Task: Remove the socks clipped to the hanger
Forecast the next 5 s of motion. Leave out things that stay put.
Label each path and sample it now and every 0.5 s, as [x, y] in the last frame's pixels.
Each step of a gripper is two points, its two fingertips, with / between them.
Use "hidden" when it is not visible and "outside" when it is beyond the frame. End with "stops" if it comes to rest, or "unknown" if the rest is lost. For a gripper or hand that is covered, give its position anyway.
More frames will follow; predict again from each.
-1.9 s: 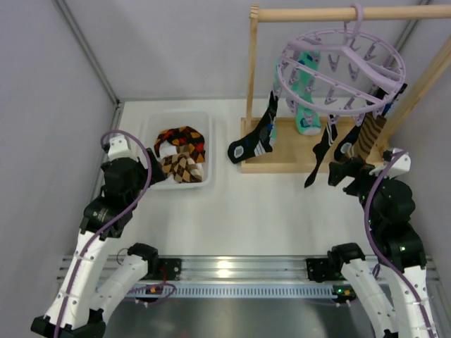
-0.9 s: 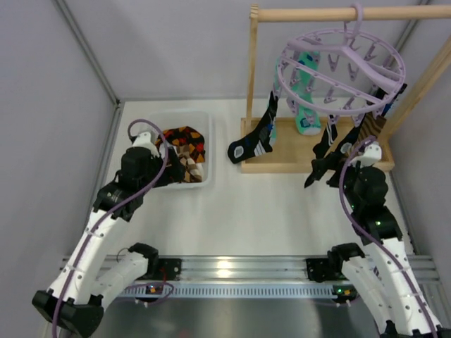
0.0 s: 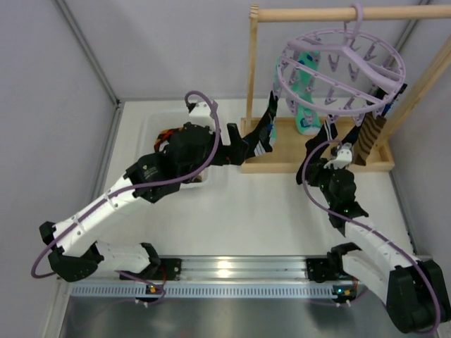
black sock with white stripes: [317, 148] [307, 163] [296, 165] stops
brown striped sock: [367, 139] [367, 139] [364, 142] stops
robot's left gripper: [218, 143]/[247, 145] [239, 104]/[270, 111] [298, 116]/[329, 132] [296, 106]/[323, 118] [305, 113]/[325, 122] [309, 113]/[332, 123] [303, 119]/[328, 129] [311, 114]/[334, 123] [314, 119]/[335, 128] [317, 117]/[336, 125] [324, 117]/[331, 120]
robot's right gripper: [306, 164]/[308, 165] [296, 167]/[297, 167] [280, 178]/[280, 178] stops

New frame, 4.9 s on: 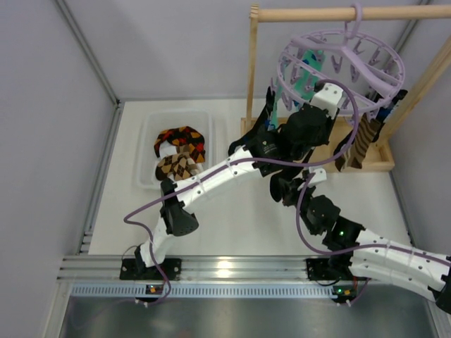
black sock with white stripes: [296, 166] [299, 174] [294, 192] [292, 199] [276, 188] [222, 150] [178, 137] [176, 140] stops
black sock with grey and blue patches: [256, 133] [256, 133] [256, 132] [257, 133] [257, 136] [257, 137] [257, 137] [257, 137] [257, 137] [257, 137] [264, 144]
mint green patterned sock: [308, 91] [309, 90] [310, 92] [310, 93] [308, 94] [307, 95] [308, 94] [308, 94] [308, 94] [308, 94] [301, 99]
second black sock with grey and blue patches: [369, 127] [369, 127] [370, 129] [370, 128] [368, 126] [368, 125] [368, 125] [368, 125] [368, 125] [368, 125] [365, 119]
robot's left gripper: [324, 117]/[331, 120] [323, 117]/[330, 120] [322, 113]/[329, 116] [305, 119]/[324, 126] [220, 133]/[251, 139] [146, 162]/[176, 158] [140, 173]/[170, 169] [171, 170]/[199, 167] [246, 144]/[271, 150] [266, 130]/[270, 131] [281, 147]/[281, 147]
robot's right gripper: [280, 178]/[281, 178] [291, 179]/[291, 179] [288, 193]/[288, 193] [293, 189]/[294, 189] [283, 180]/[284, 180] [215, 142]/[216, 141] [168, 127]/[184, 111] [221, 124]/[244, 106] [294, 152]/[321, 136] [290, 164]/[316, 149] [301, 133]/[332, 126]

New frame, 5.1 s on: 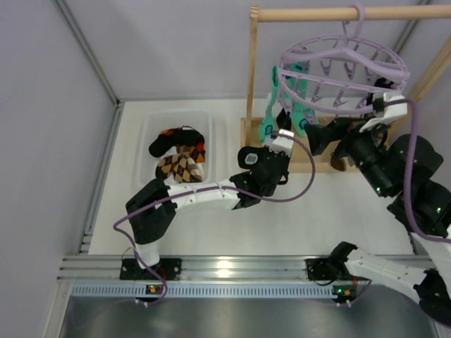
black sock with grey and blue patches: [266, 146] [271, 151] [274, 154] [275, 155] [276, 155] [277, 157] [277, 157] [266, 154] [225, 130] [175, 101] [159, 99]
mint green patterned sock: [299, 100] [291, 101] [288, 101] [287, 101] [286, 101] [287, 101] [287, 100] [289, 101] stops
brown striped sock: [363, 135] [371, 120] [376, 115] [377, 117] [380, 117] [375, 112] [377, 116] [377, 118] [371, 114] [372, 113] [376, 120]
second black sock with grey and blue patches: [364, 117] [360, 105] [357, 100] [358, 100] [359, 99] [358, 98] [359, 98] stops
robot's left gripper: [284, 150]/[284, 150] [290, 153]/[290, 153] [291, 154]/[291, 154] [293, 155]/[293, 155] [294, 156]/[294, 156] [295, 157]/[295, 157] [295, 158]/[295, 158] [282, 164]/[282, 164] [228, 136]/[228, 136] [184, 94]/[184, 94] [168, 96]/[168, 96]
robot's right gripper: [305, 123]/[338, 117] [284, 107]/[314, 102] [292, 115]/[315, 112] [290, 114]/[311, 112] [294, 111]/[310, 110] [296, 112]/[311, 112] [304, 106]/[310, 106] [305, 107]/[311, 107] [302, 113]/[323, 113] [299, 125]/[333, 123] [303, 133]/[337, 131]

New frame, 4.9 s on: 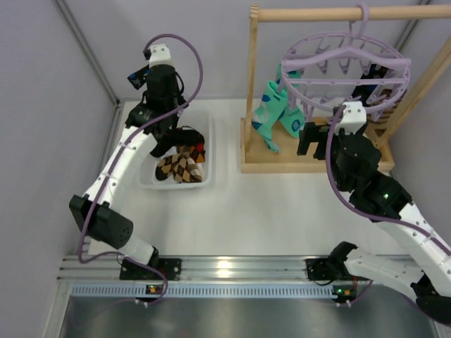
black sock with grey and blue patches: [155, 92] [172, 121] [182, 141] stops
mint green patterned sock: [268, 115] [267, 113] [266, 111] [266, 112] [267, 113] [268, 113] [278, 124] [286, 147] [298, 164] [301, 176] [300, 181]
mint green patterned sock: [290, 103] [293, 102] [295, 101] [295, 101] [294, 102] [293, 102] [291, 102] [288, 102] [287, 111] [286, 118] [285, 120]
brown striped sock: [376, 118] [376, 124] [376, 129] [373, 130] [371, 129] [371, 128] [371, 130] [369, 125] [361, 113] [356, 109] [354, 109]
second black sock with grey and blue patches: [358, 101] [360, 103] [362, 104] [359, 105] [357, 104] [357, 104] [356, 104] [354, 103] [349, 99] [344, 96] [342, 96]
robot's left gripper: [167, 86]/[167, 86] [184, 140]/[184, 140] [169, 141]/[190, 132] [164, 133]/[187, 124] [176, 151]/[197, 151] [176, 160]/[196, 164] [179, 160]/[199, 164] [203, 147]/[219, 152] [250, 132]/[264, 142] [301, 124]/[312, 136] [310, 119]/[322, 131]
robot's right gripper: [302, 130]/[335, 128] [300, 137]/[332, 134] [297, 140]/[330, 136] [290, 156]/[319, 153] [272, 152]/[294, 147] [258, 131]/[268, 126] [266, 140]/[266, 140] [280, 155]/[280, 155] [291, 178]/[291, 178] [293, 191]/[294, 191] [290, 198]/[291, 198]

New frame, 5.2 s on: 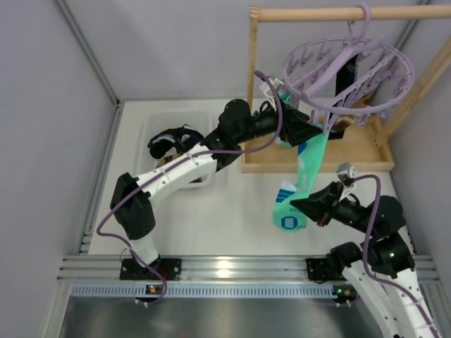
mint green patterned sock: [301, 182] [304, 181] [303, 185] [293, 215] [296, 208] [276, 190] [236, 168] [182, 154] [178, 148] stops
mint green patterned sock: [285, 120] [285, 121] [285, 122] [284, 122] [285, 118] [284, 114] [281, 111] stops
brown striped sock: [354, 108] [360, 98] [361, 97] [360, 98] [358, 102] [361, 107] [367, 112] [368, 114] stops
robot's left gripper: [309, 117]/[322, 129] [314, 114]/[327, 123] [320, 110]/[330, 117] [325, 109]/[329, 112] [313, 121]/[327, 129] [245, 145]/[268, 149] [152, 159]/[178, 150] [110, 163]/[138, 149] [119, 171]/[148, 161] [175, 168]/[198, 166] [226, 170]/[246, 175]
robot's right gripper: [291, 200]/[291, 199] [292, 203]/[293, 202] [292, 204]/[292, 204] [291, 206]/[291, 205] [296, 196]/[296, 195] [290, 184]/[290, 184] [229, 152]/[229, 152] [165, 140]/[171, 134] [171, 137]/[186, 124] [240, 156]/[261, 140] [295, 158]/[320, 158]

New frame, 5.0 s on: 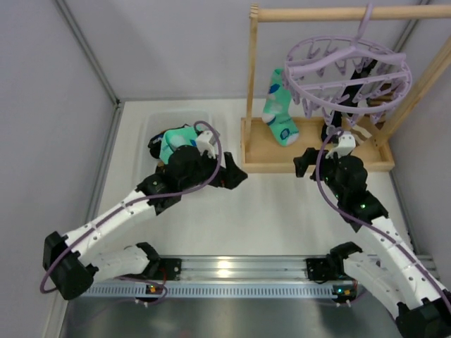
mint green patterned sock: [279, 108] [279, 108] [279, 108] [279, 108] [280, 108] [281, 106] [280, 103] [279, 105] [282, 114] [292, 133] [300, 154]
brown striped sock: [368, 116] [368, 116] [368, 116] [368, 116] [368, 116] [368, 116] [367, 118] [370, 119] [366, 119] [354, 109] [341, 103]
second black sock with grey and blue patches: [345, 103] [345, 103] [345, 103] [345, 103] [345, 103] [345, 103] [346, 103] [348, 103] [346, 103] [338, 102] [328, 101]
robot's left gripper: [226, 170]/[246, 175] [246, 168]/[267, 175] [208, 158]/[231, 164] [181, 165]/[206, 170] [180, 166]/[205, 171] [180, 167]/[205, 173] [182, 168]/[207, 174] [182, 168]/[207, 175] [193, 167]/[217, 175] [221, 140]/[244, 149] [277, 110]/[298, 120]
robot's right gripper: [295, 158]/[320, 158] [297, 159]/[317, 164] [262, 142]/[284, 136] [264, 133]/[287, 127] [261, 132]/[284, 126] [265, 118]/[289, 115] [268, 109]/[286, 106] [278, 109]/[278, 109] [284, 128]/[285, 128] [297, 147]/[298, 147] [304, 172]/[304, 171]

